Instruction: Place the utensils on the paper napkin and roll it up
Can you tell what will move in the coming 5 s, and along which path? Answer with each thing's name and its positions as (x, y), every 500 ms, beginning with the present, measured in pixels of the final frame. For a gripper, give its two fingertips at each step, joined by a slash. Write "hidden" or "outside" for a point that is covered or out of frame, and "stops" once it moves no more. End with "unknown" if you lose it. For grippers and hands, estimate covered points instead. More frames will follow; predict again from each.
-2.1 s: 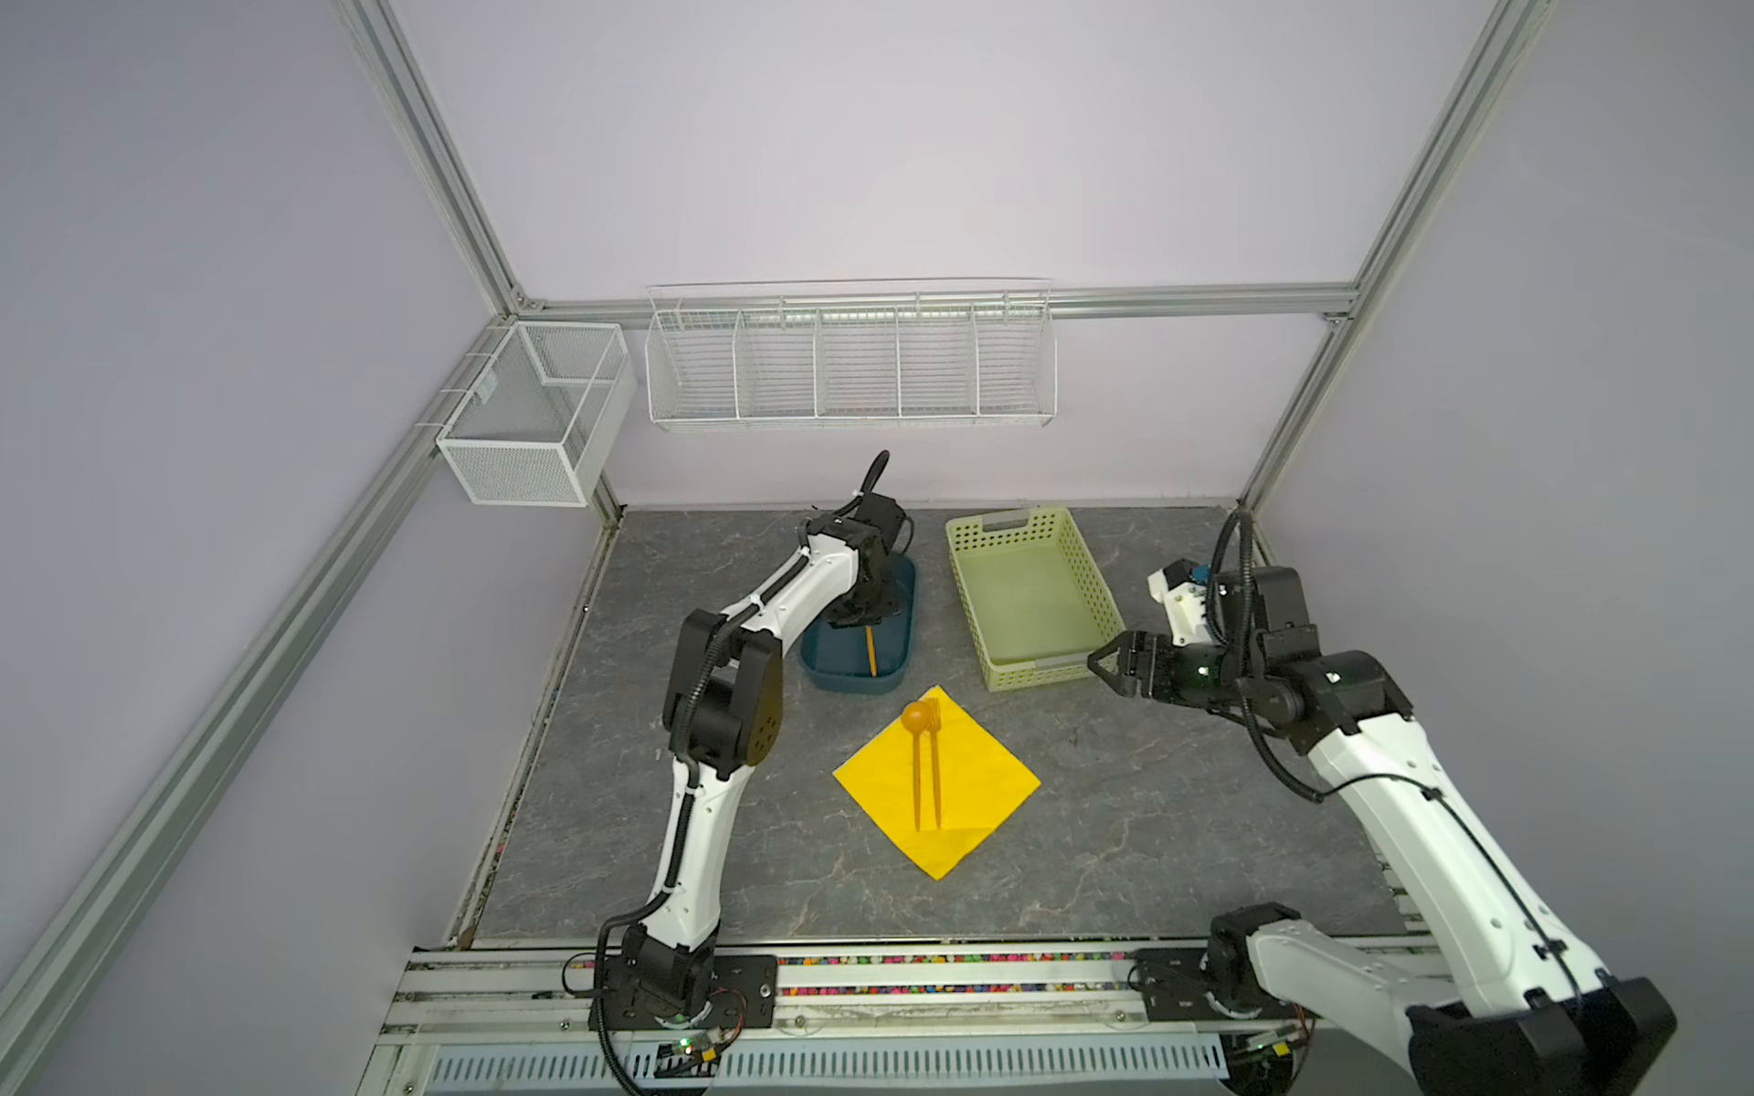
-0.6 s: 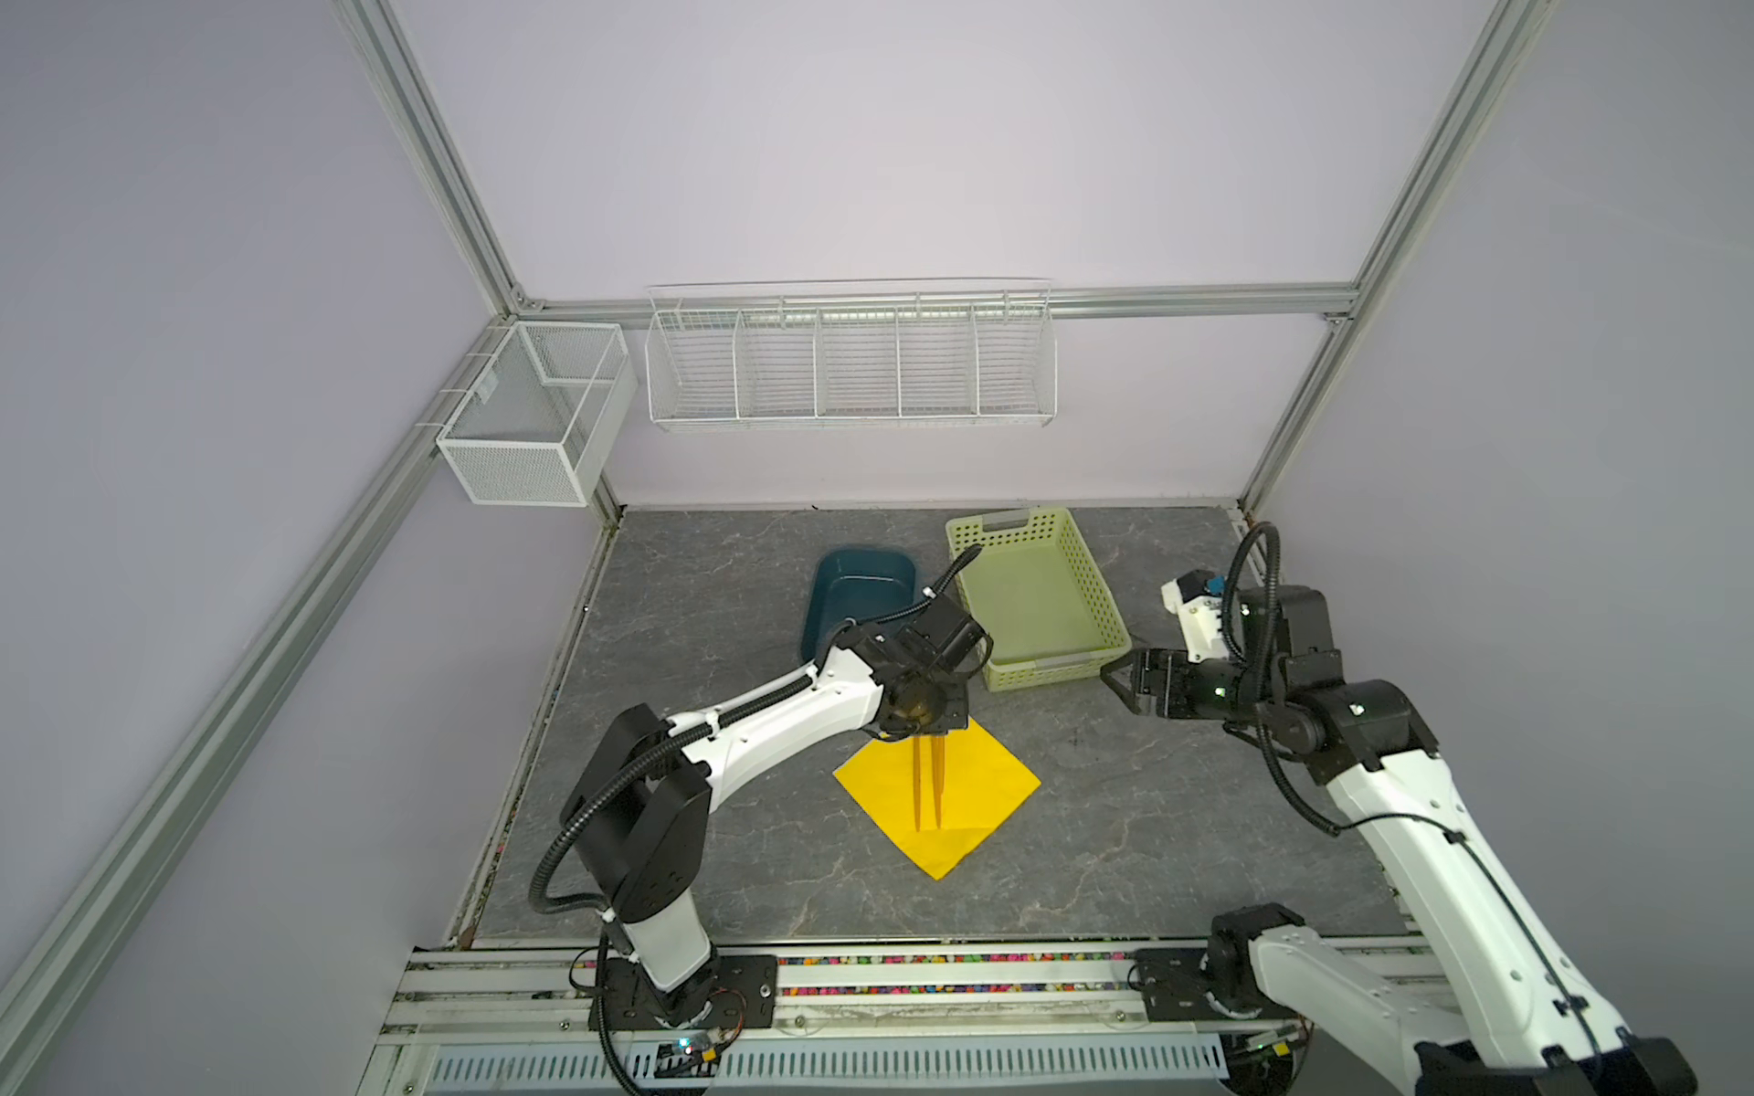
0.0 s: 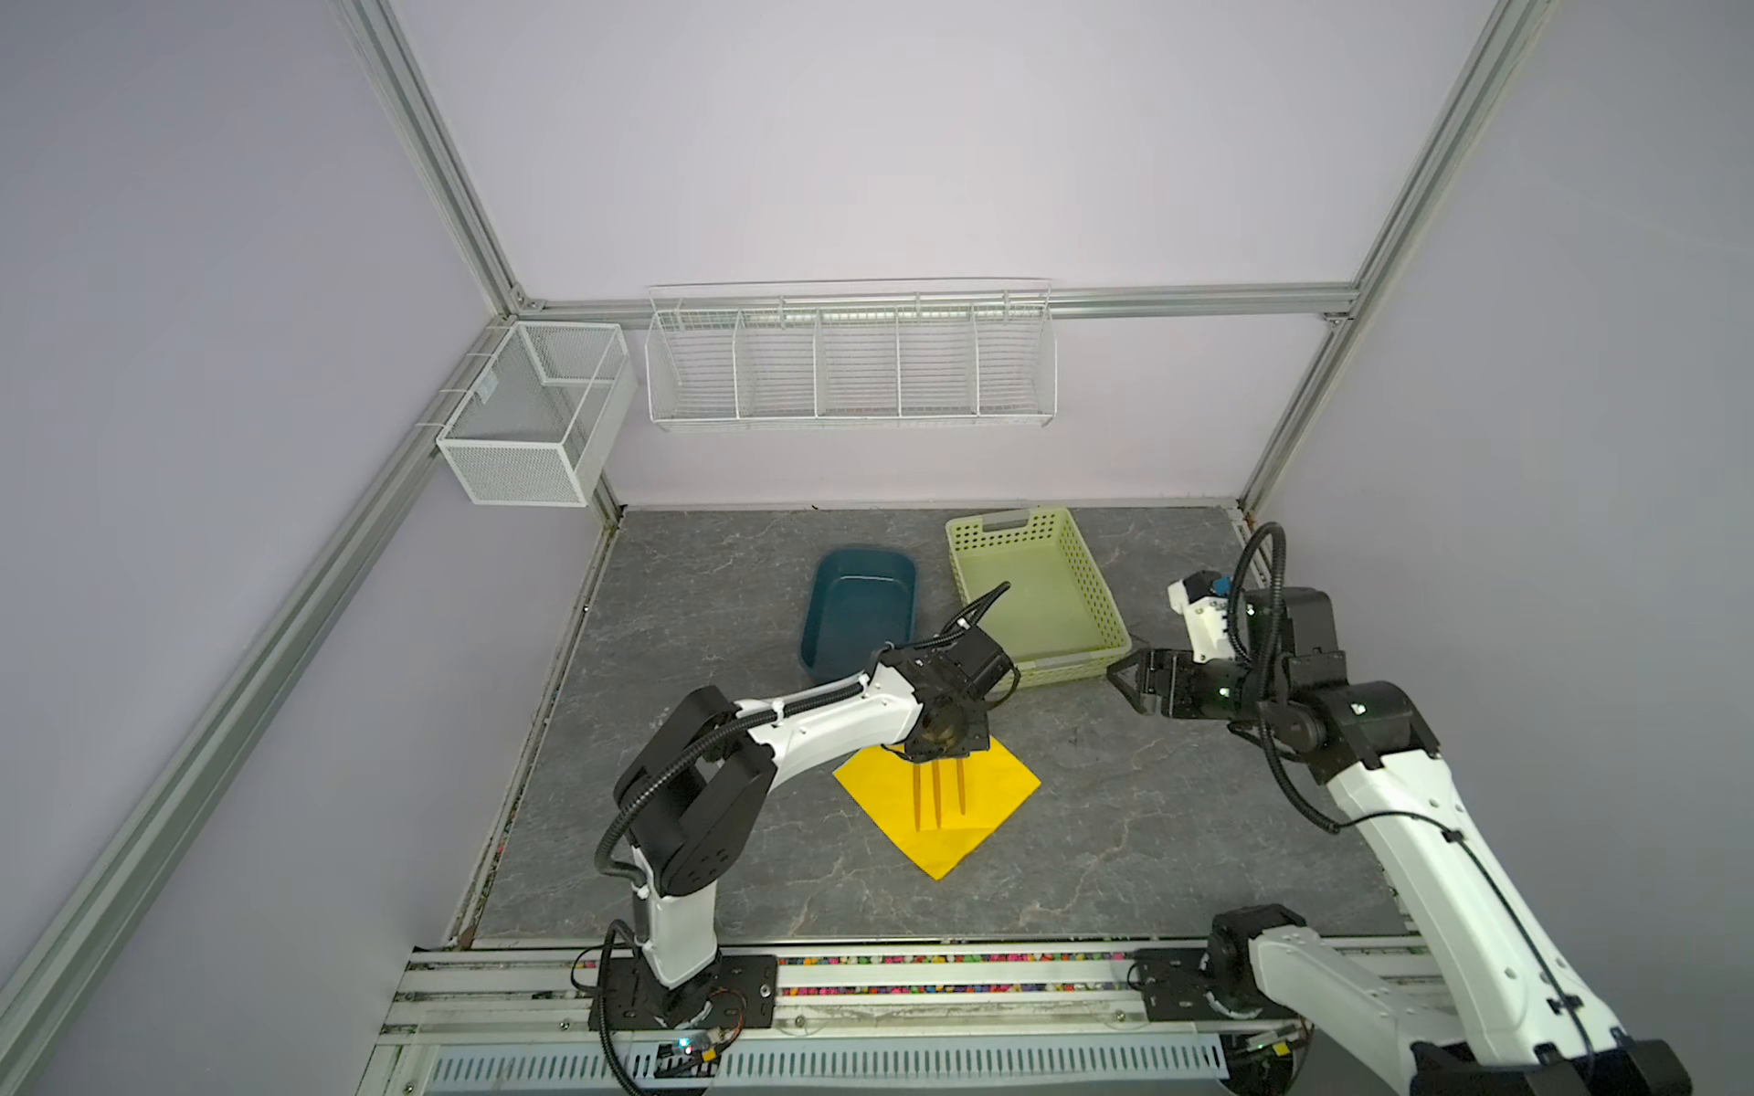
left gripper: (954, 753)/(965, 753) (954, 756)/(968, 756) (954, 767)/(968, 767) (950, 771)/(963, 771) (948, 772)/(962, 772) (948, 769)/(962, 769) (945, 766)/(962, 766) (941, 760)/(961, 760) (938, 755)/(959, 755) (904, 749)/(926, 745) (855, 763)/(874, 756)
right gripper: (1107, 669)/(1129, 707) (1107, 669)/(1129, 707) (1107, 669)/(1132, 707) (1107, 669)/(1132, 707) (1107, 669)/(1132, 707) (1108, 671)/(1132, 710) (1110, 672)/(1135, 713) (1110, 673)/(1135, 714) (1110, 674)/(1135, 715) (1092, 696)/(1124, 733) (1044, 739)/(1079, 766)

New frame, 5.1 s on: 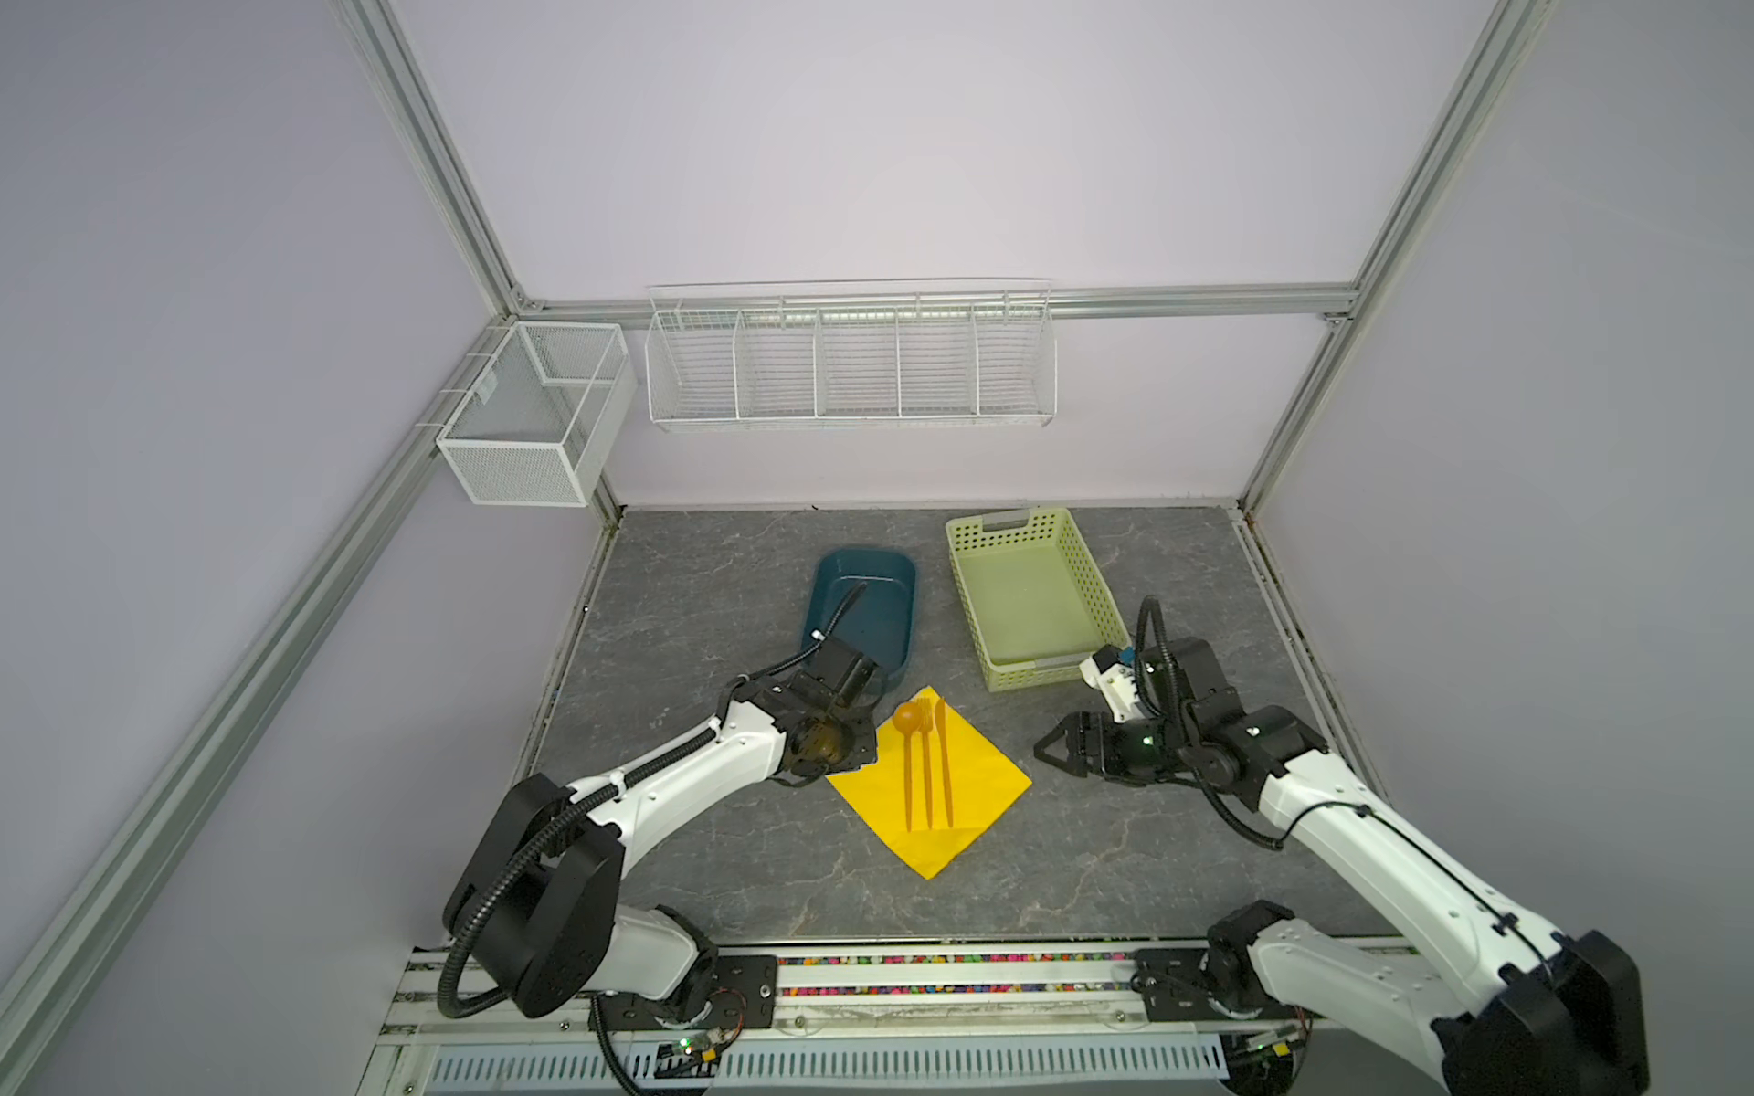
right gripper: (1033, 748)/(1069, 773) (989, 745)/(1025, 767) (954, 753)/(989, 773) (941, 753)/(975, 772) (933, 753)/(968, 770) (931, 754)/(964, 770) (930, 755)/(961, 772) (929, 755)/(959, 771) (928, 746)/(957, 761) (927, 736)/(952, 750) (937, 784)/(963, 796)

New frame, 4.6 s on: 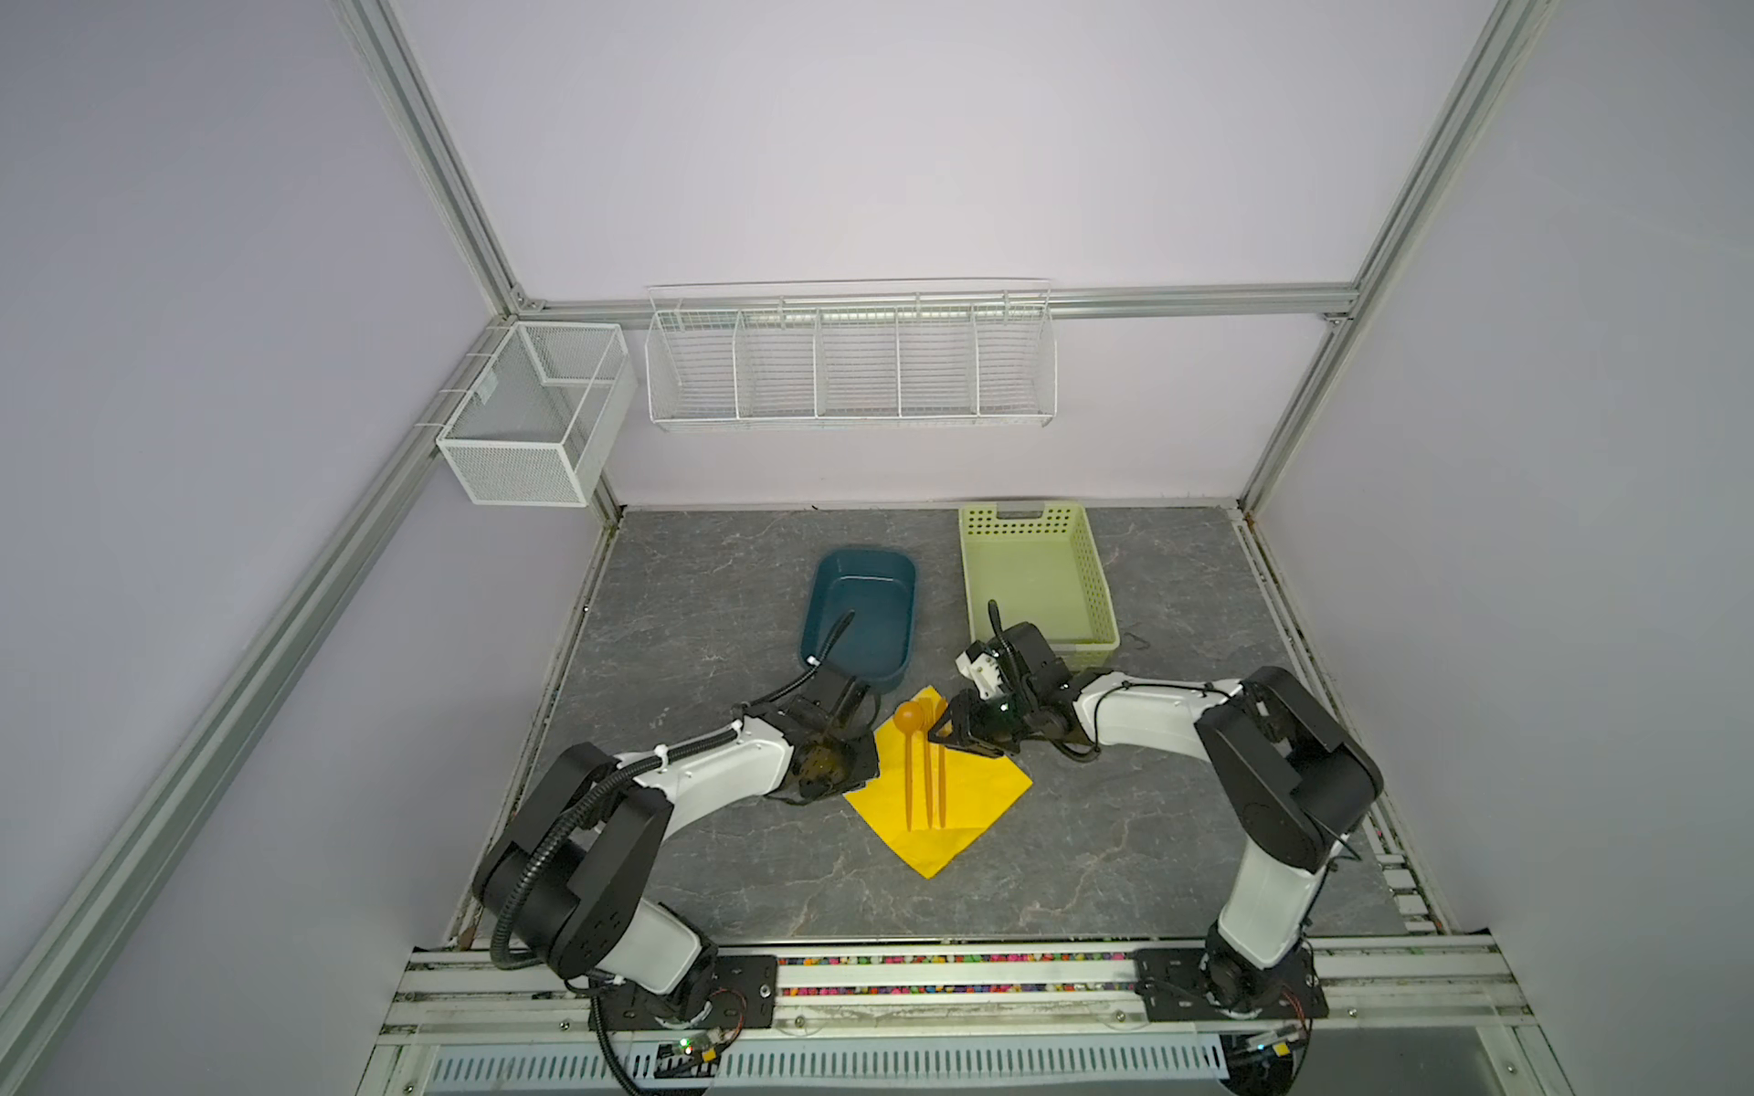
right gripper: (926, 734)/(951, 748) (940, 797)/(966, 807) (951, 864)/(977, 872) (945, 900)/(967, 910) (941, 901)/(962, 912) (945, 901)/(962, 912) (948, 888)/(966, 896) (950, 870)/(969, 876) (942, 853)/(961, 858) (939, 841)/(958, 847) (937, 829)/(953, 835)

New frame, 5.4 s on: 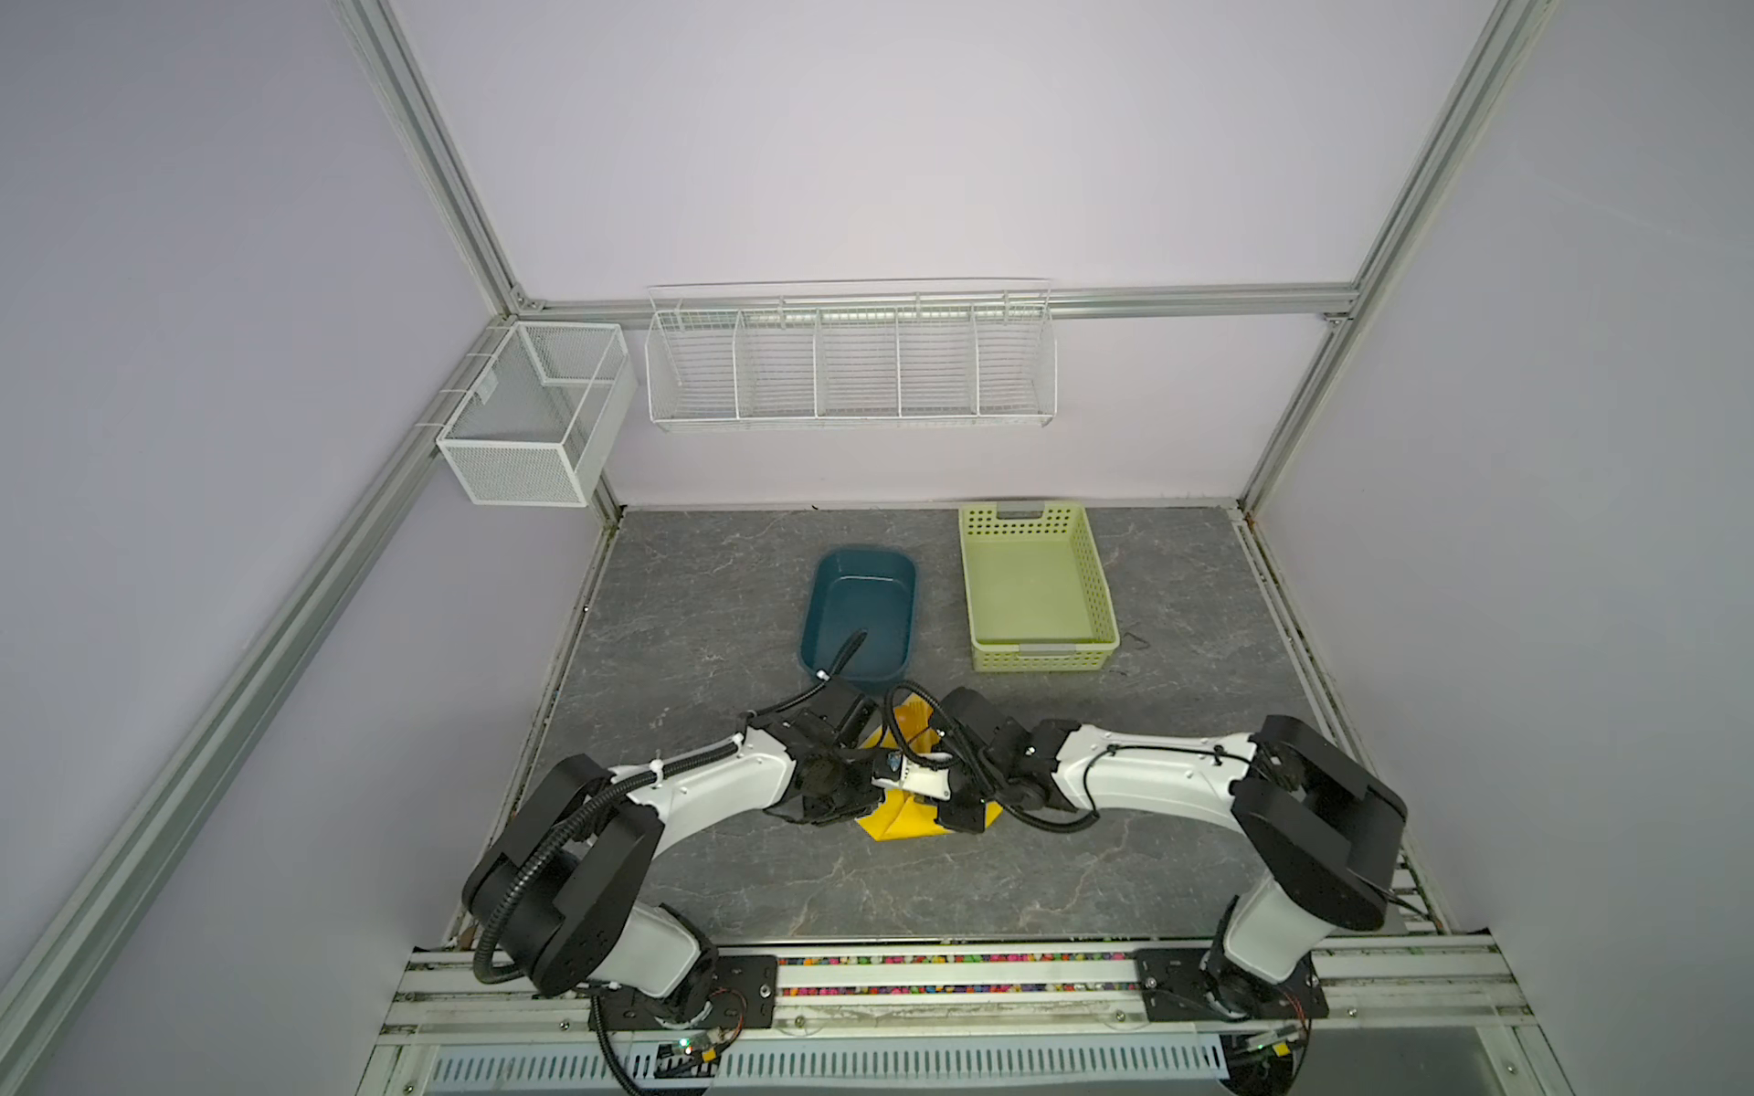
right gripper: (935, 825)/(951, 830) (932, 819)/(948, 825) (924, 811)/(940, 819) (924, 812)/(940, 822) (924, 814)/(940, 822) (923, 813)/(940, 822) (919, 810)/(939, 821) (916, 807)/(936, 818) (912, 794)/(933, 807) (919, 796)/(940, 809) (935, 811)/(954, 825)

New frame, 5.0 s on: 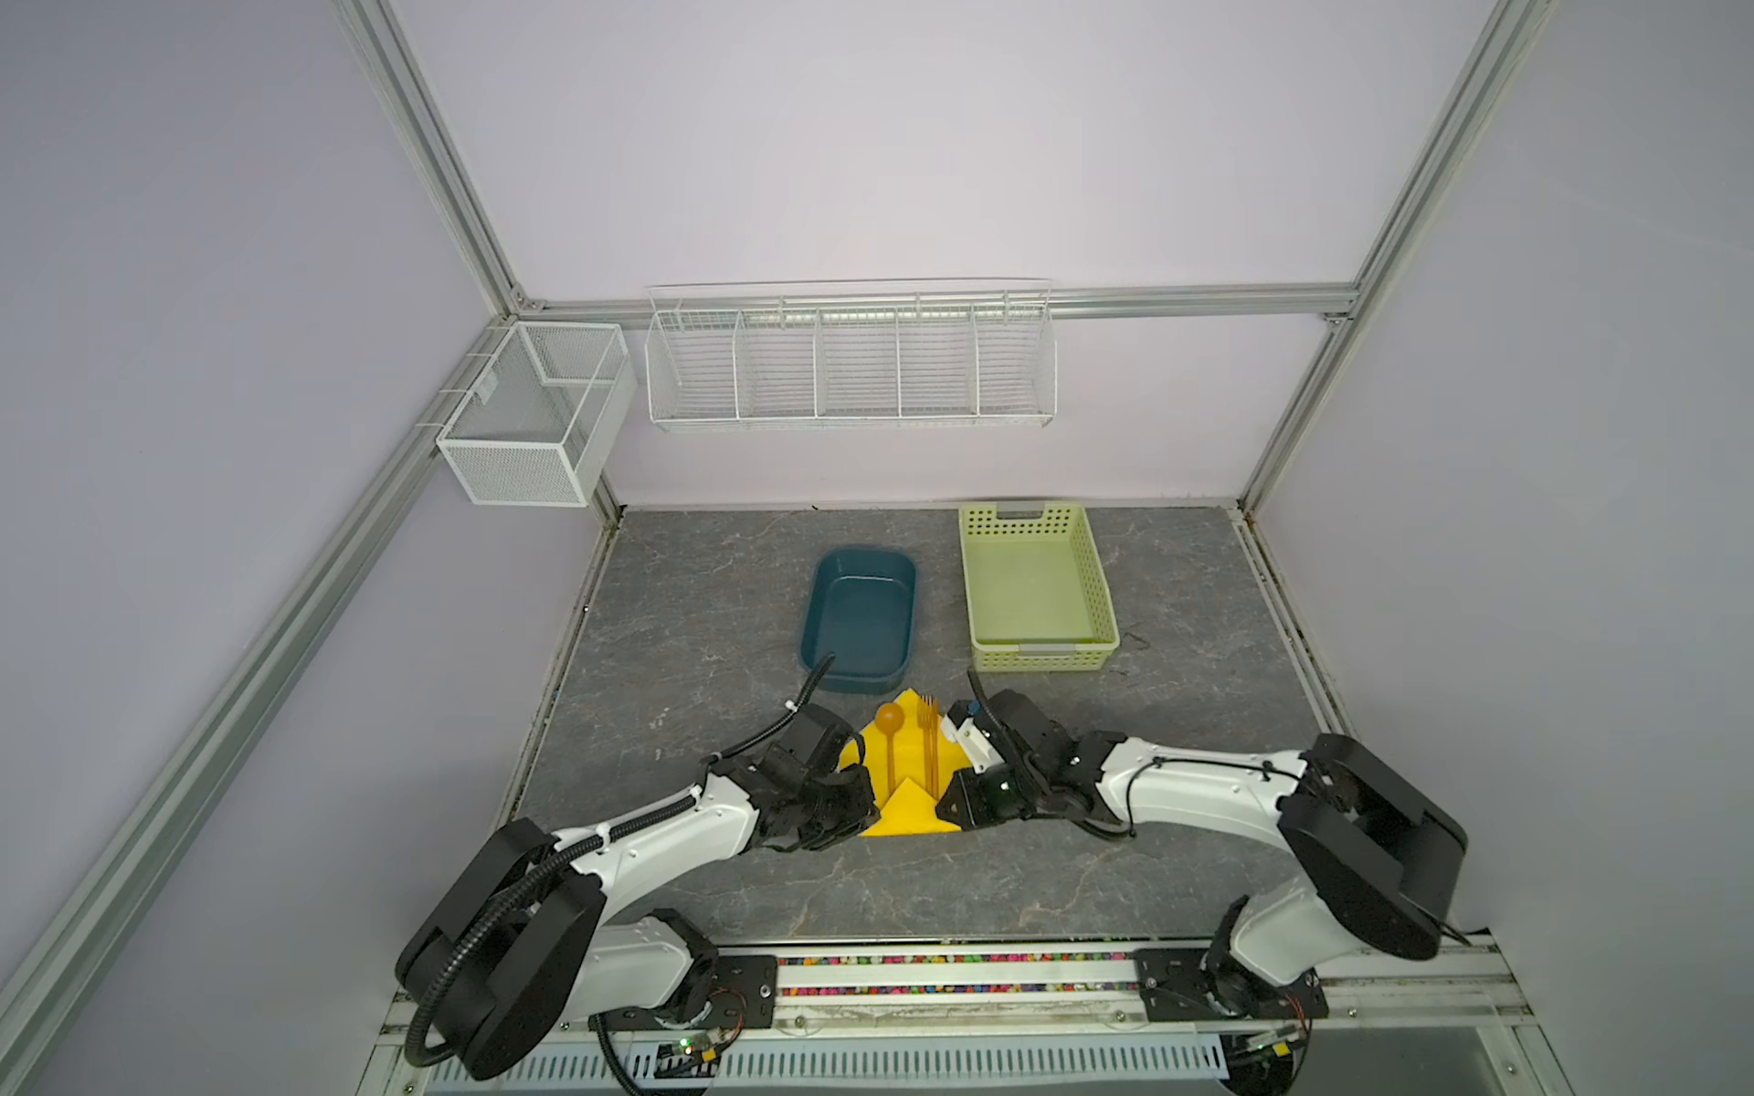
left gripper: (863, 825)/(877, 814) (866, 819)/(880, 811) (869, 825)/(880, 814) (869, 825)/(880, 814) (869, 825)/(880, 814) (869, 825)/(880, 814) (868, 825)/(879, 814) (870, 821)/(881, 810) (888, 807)/(899, 796) (910, 803)/(921, 792) (910, 804)/(921, 793)
right gripper: (935, 811)/(954, 825) (937, 817)/(954, 830) (937, 817)/(954, 830) (921, 762)/(946, 775) (912, 757)/(938, 771) (911, 755)/(937, 769) (917, 768)/(941, 780) (921, 812)/(943, 820) (928, 816)/(947, 824) (943, 825)/(962, 833) (974, 809)/(997, 821)

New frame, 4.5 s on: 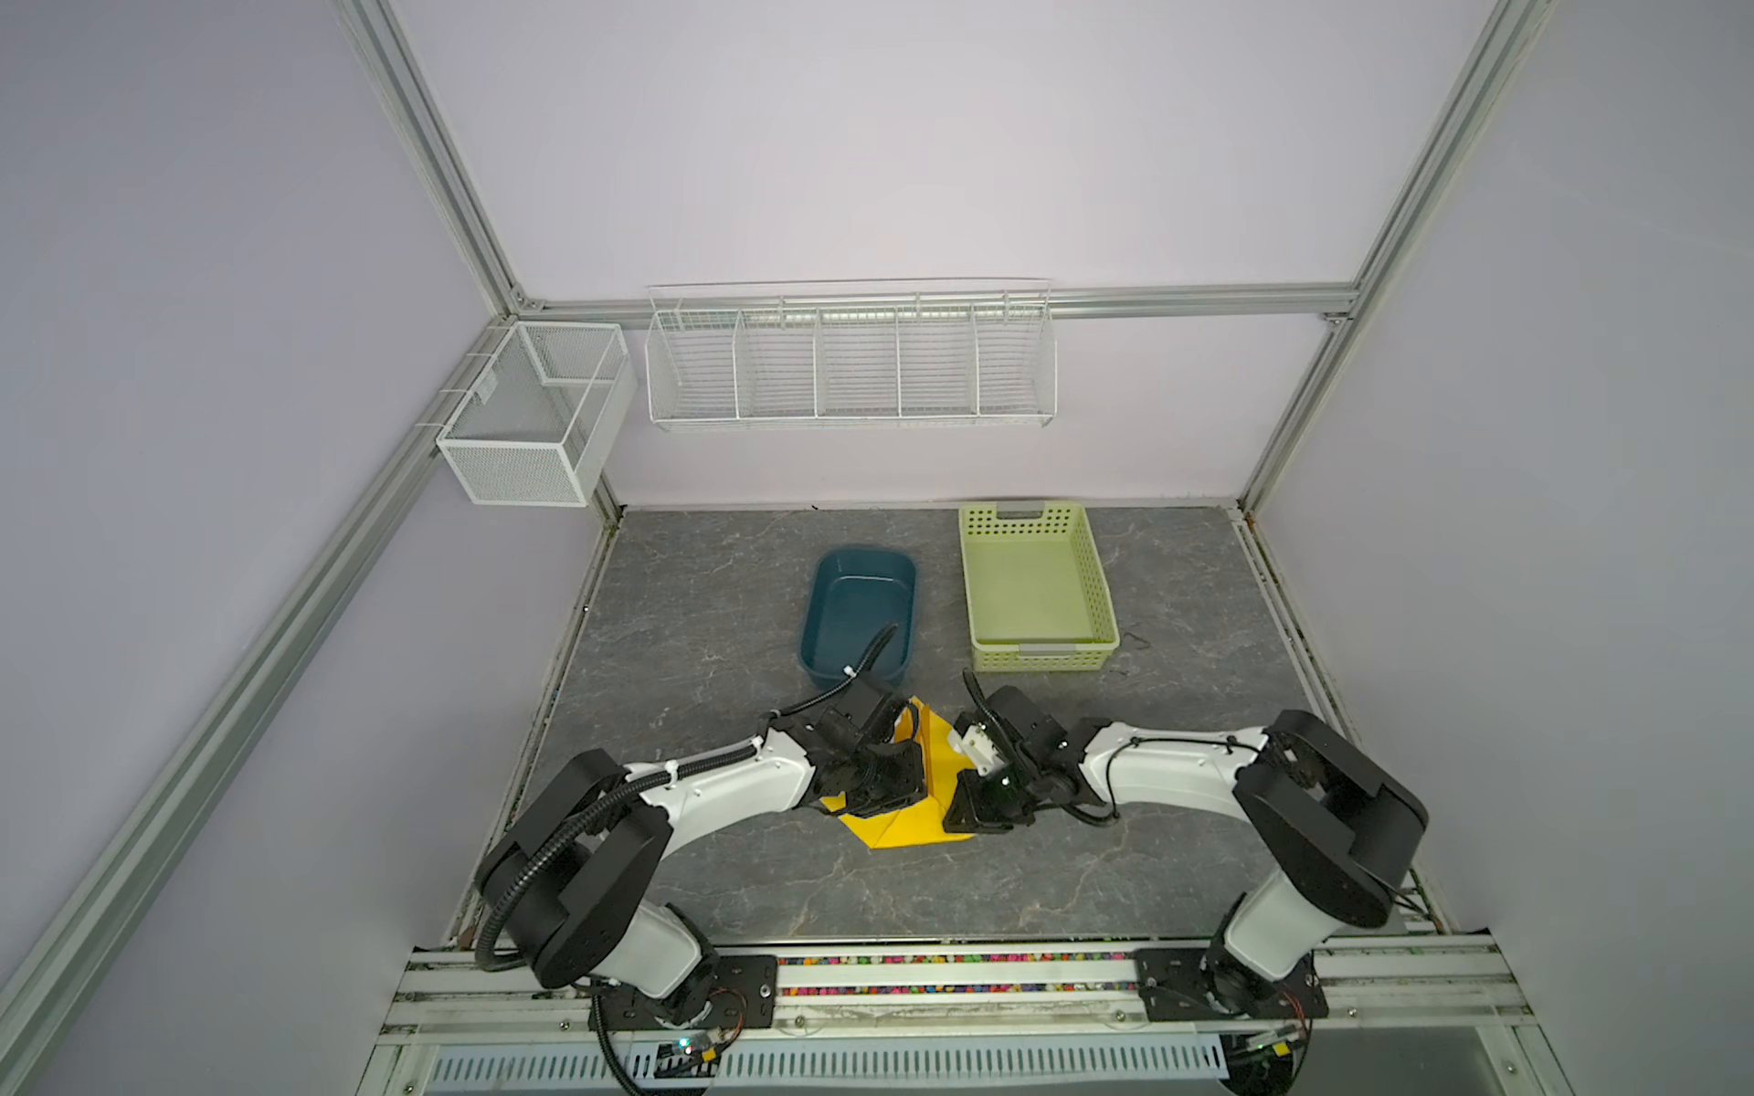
right gripper: (943, 825)/(962, 833) (974, 809)/(997, 821) (1005, 792)/(1032, 808) (987, 788)/(1017, 807) (965, 786)/(997, 807) (978, 782)/(1007, 799) (992, 778)/(1017, 792) (973, 778)/(996, 791) (954, 778)/(975, 790) (935, 778)/(954, 789) (919, 769)/(938, 783)

